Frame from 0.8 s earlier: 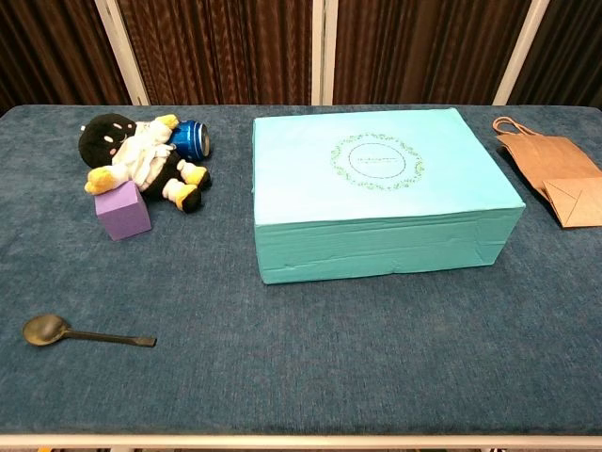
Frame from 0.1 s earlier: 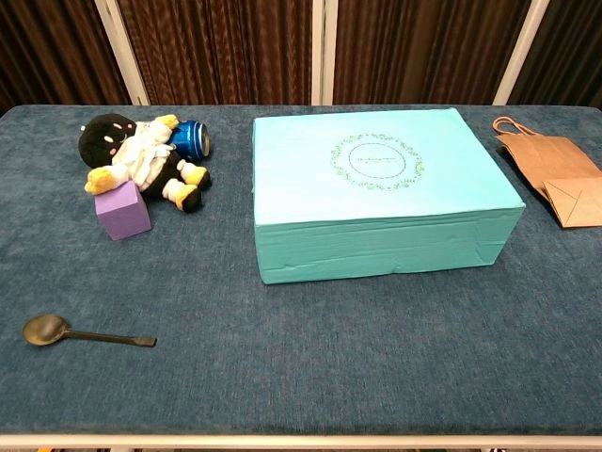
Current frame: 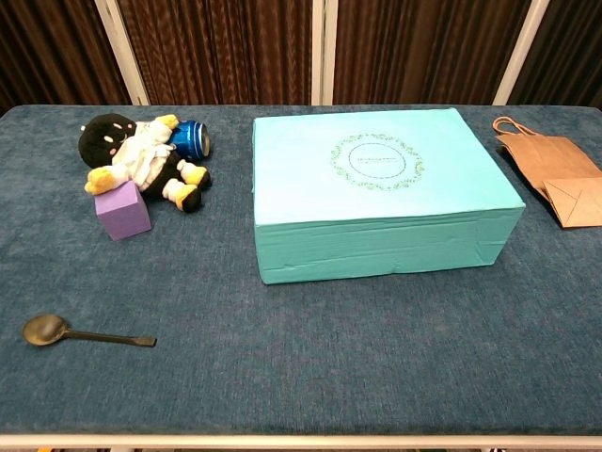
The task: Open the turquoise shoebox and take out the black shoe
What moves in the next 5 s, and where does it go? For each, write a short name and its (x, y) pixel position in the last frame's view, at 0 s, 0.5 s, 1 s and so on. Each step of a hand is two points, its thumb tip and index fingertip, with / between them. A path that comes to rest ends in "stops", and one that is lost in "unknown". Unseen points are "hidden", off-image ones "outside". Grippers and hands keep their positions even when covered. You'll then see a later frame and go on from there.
turquoise shoebox: (381, 194) (381, 194) (336, 189) (331, 186) (331, 186) (331, 186) (331, 186) (332, 179) (339, 153) (350, 131) (355, 140)
five-fingered robot hand: outside (531, 190)/(490, 89) (465, 225)/(404, 121) (454, 231)/(391, 123) (472, 205)/(409, 114) (458, 208)/(398, 133) (445, 205)/(398, 153) (444, 181)/(415, 139) (450, 135)/(446, 102) (465, 90)/(477, 86) (493, 95)/(503, 85)

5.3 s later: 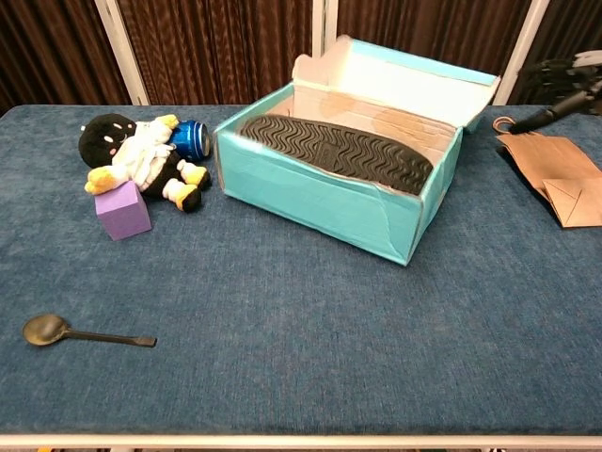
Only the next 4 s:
black shoe: (335, 156) (334, 167) (334, 167) (334, 166) (336, 153) (314, 109) (252, 77) (191, 175) (193, 215)
five-fingered robot hand: (510, 130)/(520, 72) (530, 143)/(503, 73) (389, 131)/(351, 66) (358, 178)/(322, 127) (351, 172)/(320, 127) (324, 129)/(306, 83) (276, 107)/(266, 50) (234, 205)/(201, 129) (265, 192)/(203, 96)

